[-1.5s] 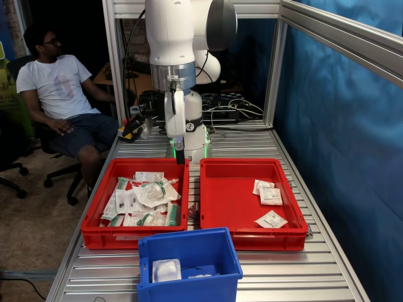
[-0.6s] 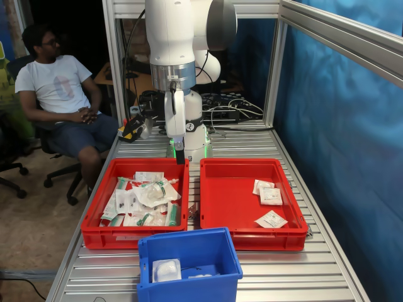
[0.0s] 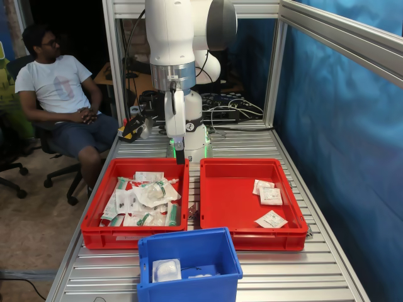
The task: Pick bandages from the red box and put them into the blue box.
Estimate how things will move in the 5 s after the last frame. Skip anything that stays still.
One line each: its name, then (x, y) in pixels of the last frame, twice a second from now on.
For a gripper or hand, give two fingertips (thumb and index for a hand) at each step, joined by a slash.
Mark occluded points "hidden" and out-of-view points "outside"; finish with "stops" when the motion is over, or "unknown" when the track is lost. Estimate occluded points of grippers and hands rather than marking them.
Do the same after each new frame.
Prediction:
hand on the left: (88, 109)/(94, 116) (74, 101)/(80, 107) (61, 93)/(66, 97) (59, 94)/(63, 97) (73, 106)/(77, 111) (87, 118)/(91, 125) stops
gripper: (180, 142)/(179, 158) (180, 142)/(179, 158) (180, 142)/(179, 158) (180, 142)/(179, 158) (180, 142)/(179, 158) (180, 144)/(179, 160) (184, 153)/(184, 172) (198, 159)/(199, 179) (216, 167)/(220, 185) (228, 167)/(234, 185) (242, 170)/(251, 187)

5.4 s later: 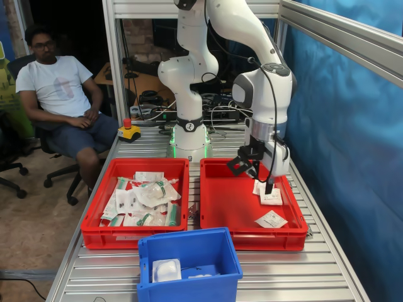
hand on the left: (87, 118)/(91, 125) (72, 119)/(74, 125) (56, 119)/(56, 125) outside outside outside (47, 116)/(45, 121) (62, 99)/(64, 103) (72, 100)/(75, 104) (80, 107)/(82, 111) (87, 112)/(88, 116)
hand on the right: (84, 114)/(86, 122) (84, 114)/(85, 123) (84, 114)/(85, 123) (85, 115)/(85, 123) (85, 115)/(86, 123) (86, 115)/(86, 123) (86, 115)/(87, 123) (87, 103)/(85, 113) (88, 102)/(86, 112) (90, 103)/(87, 113) (91, 104)/(88, 114)
gripper: (256, 175)/(268, 189) (258, 189)/(271, 204) (263, 201)/(277, 217) (270, 203)/(288, 218) (271, 203)/(291, 218) (263, 205)/(282, 220) (257, 209)/(275, 225) (258, 211)/(276, 227) (261, 211)/(280, 227) (269, 211)/(285, 223) (274, 214)/(282, 220)

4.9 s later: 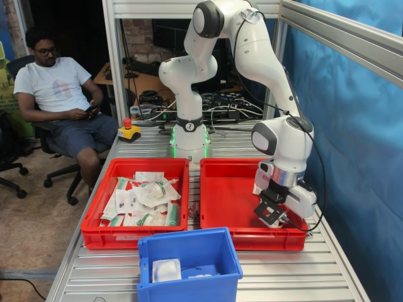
white bandage packet: (273, 218) (273, 218) (260, 210) (241, 196) (210, 176) (191, 175) (192, 196) (192, 218) (192, 232) (191, 235) (189, 234)
gripper: (272, 213)/(283, 221) (276, 216)/(279, 218) (262, 212)/(265, 214) (242, 192)/(245, 195) (208, 170)/(211, 172) (186, 152)/(187, 154) (190, 169)/(191, 171) (196, 205)/(197, 208) (195, 228)/(196, 231) stops

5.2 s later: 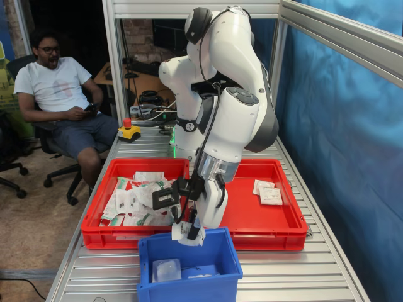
white bandage packet: (188, 234) (187, 260) (186, 276) stops
hand on the left: (86, 110)/(89, 114) (86, 111)/(89, 114) (86, 111)/(89, 114) (86, 110)/(89, 114) (85, 110)/(88, 115) (85, 110)/(88, 115) (84, 110)/(88, 116) (83, 109)/(88, 119) (72, 112)/(77, 123) (58, 116)/(63, 128) (50, 118)/(55, 131)
hand on the right: (91, 105)/(88, 114) (91, 105)/(88, 114) (91, 105)/(88, 114) (91, 105)/(88, 114) (91, 106)/(88, 115) (91, 106)/(88, 115) (97, 103)/(97, 109) (106, 96)/(111, 101) outside outside outside
gripper: (192, 228)/(193, 231) (190, 223)/(193, 236) (189, 220)/(193, 240) (190, 219)/(193, 240) (194, 211)/(199, 230) (196, 200)/(200, 217) (201, 180)/(207, 192) (229, 157)/(239, 162) (247, 144)/(260, 146) (232, 128)/(241, 126) (208, 139)/(211, 142)

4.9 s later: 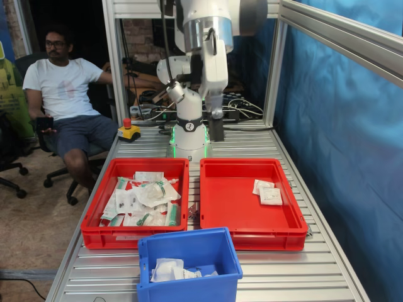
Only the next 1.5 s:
gripper: (212, 134)/(216, 135) (203, 149)/(205, 157) (199, 152)/(200, 164) (193, 152)/(193, 165)

